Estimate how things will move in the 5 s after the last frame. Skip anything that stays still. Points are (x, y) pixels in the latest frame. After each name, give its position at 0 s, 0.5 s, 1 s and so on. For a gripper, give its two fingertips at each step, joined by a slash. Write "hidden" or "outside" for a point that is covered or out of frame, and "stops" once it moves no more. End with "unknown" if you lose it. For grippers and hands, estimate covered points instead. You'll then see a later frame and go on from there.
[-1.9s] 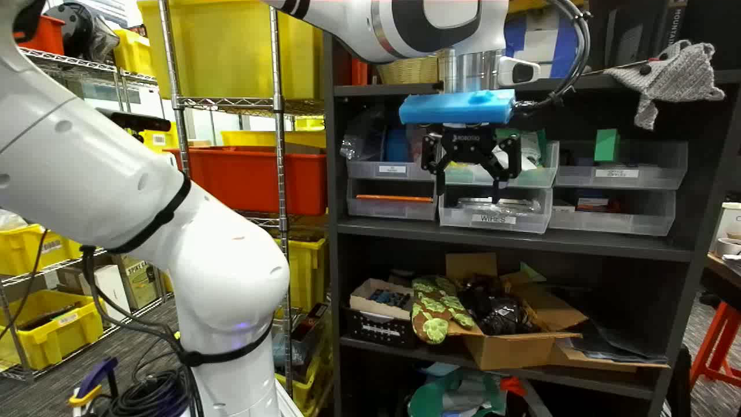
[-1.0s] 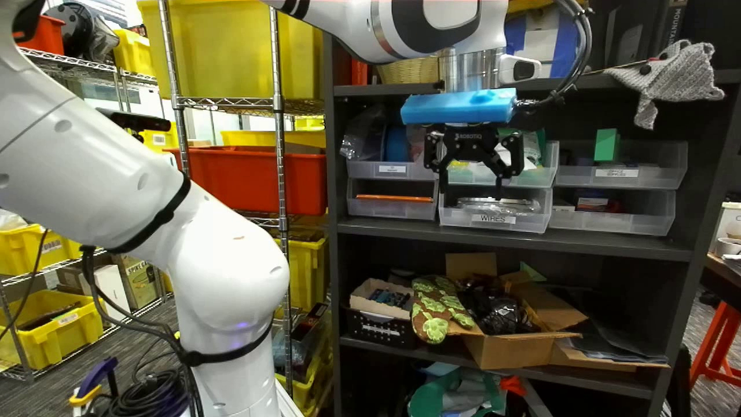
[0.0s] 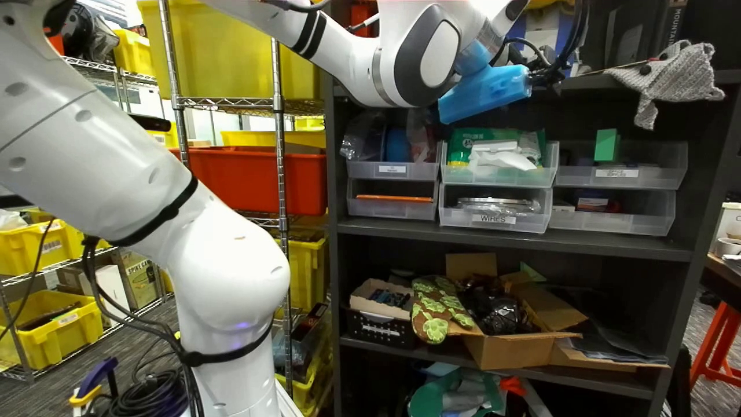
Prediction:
gripper: (559, 93)/(510, 108) (564, 85)/(515, 101) (567, 38)/(518, 63) outside outside outside outside outside outside outside/(488, 5) outside/(477, 17)

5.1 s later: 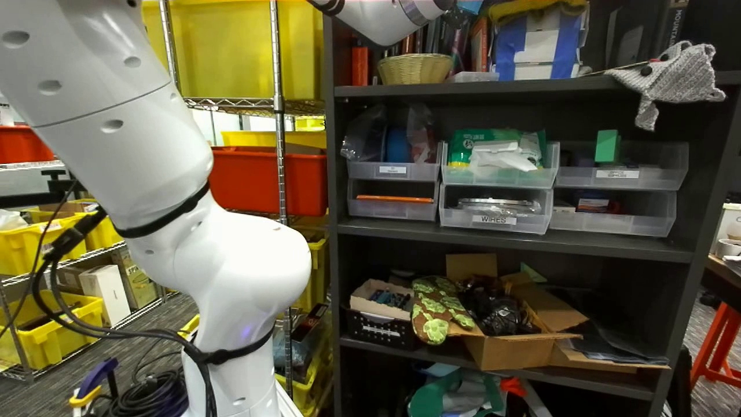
gripper: outside/(475, 18) outside outside/(486, 1) outside outside outside/(507, 18) (512, 14)/(492, 41) (510, 16)/(487, 35) (518, 12)/(496, 33) outside/(524, 24) outside/(521, 25)

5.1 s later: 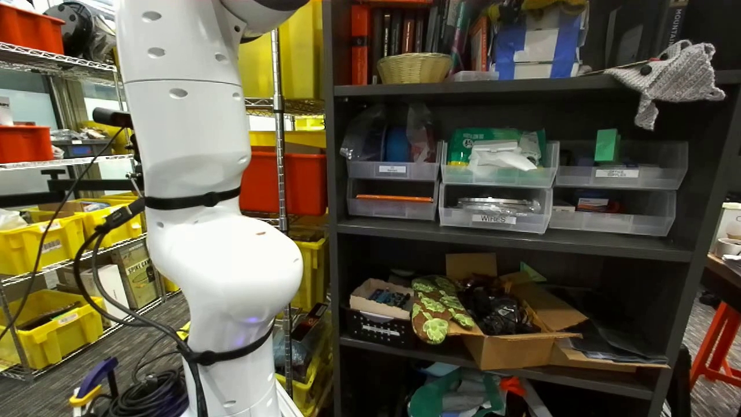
mustard yellow knitted cloth: (536, 6) (536, 6) (536, 6) (536, 6) (536, 6) (537, 7) (540, 12) (546, 25) (557, 42) (561, 55) (550, 66)
gripper: outside/(520, 21) outside/(512, 17) outside/(511, 14) outside/(516, 3) outside outside outside outside outside outside outside

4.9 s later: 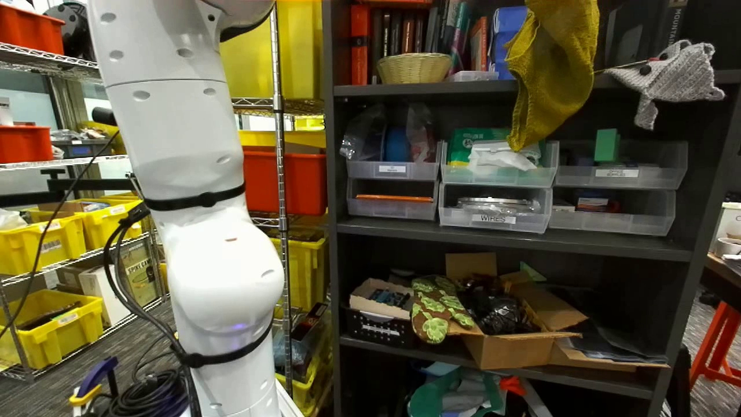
mustard yellow knitted cloth: (552, 63) (545, 75) (545, 88) (550, 105) (554, 120) (555, 125) (555, 129) (553, 132) (547, 132) (537, 132) (534, 133)
gripper: outside outside outside (561, 19)/(560, 20) (563, 43)/(562, 44) (559, 57)/(559, 58) (551, 70)/(551, 71) (547, 71)/(546, 72) (531, 71)/(531, 72) (516, 72)/(516, 73) (510, 73)/(510, 74)

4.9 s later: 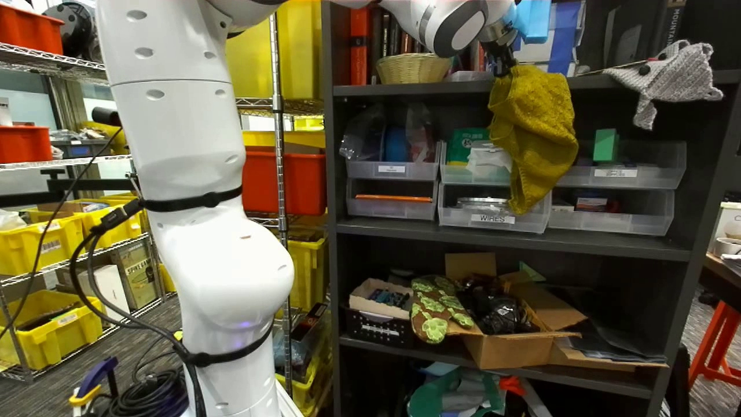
mustard yellow knitted cloth: (534, 133) (533, 133) (538, 133) (543, 132) (549, 132) (557, 130) (566, 129) (573, 129) (574, 131) stops
gripper: (510, 73)/(510, 74) (509, 73)/(509, 74) (513, 70)/(513, 71) (522, 69)/(522, 70) (563, 62)/(563, 63) (588, 53)/(588, 54) (602, 47)/(601, 49) (600, 57)/(599, 58) (590, 67)/(589, 68) (582, 72)/(582, 73) (582, 71)/(582, 72)

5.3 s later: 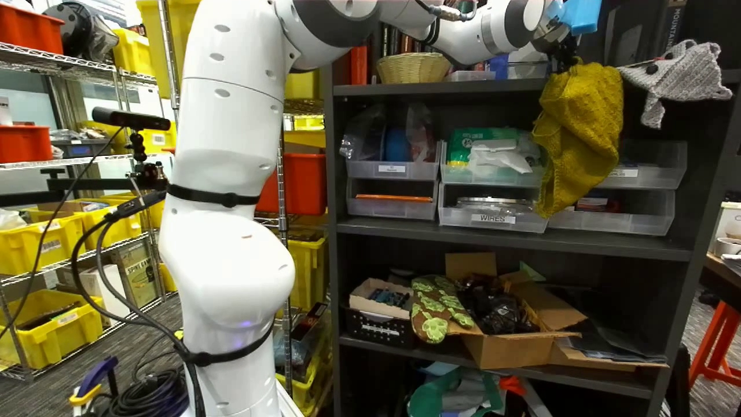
mustard yellow knitted cloth: (579, 133) (560, 134) (541, 134) (530, 136) (533, 135) (543, 133) (552, 130) (570, 134) (584, 139) stops
gripper: (577, 72)/(577, 73) (550, 70)/(550, 72) (522, 74)/(522, 75) (505, 75)/(505, 76) (507, 67)/(507, 68) (534, 47)/(533, 49) (570, 46)/(570, 47) (607, 39)/(606, 40) (593, 64)/(593, 65) (584, 74)/(584, 75) (572, 79)/(571, 80)

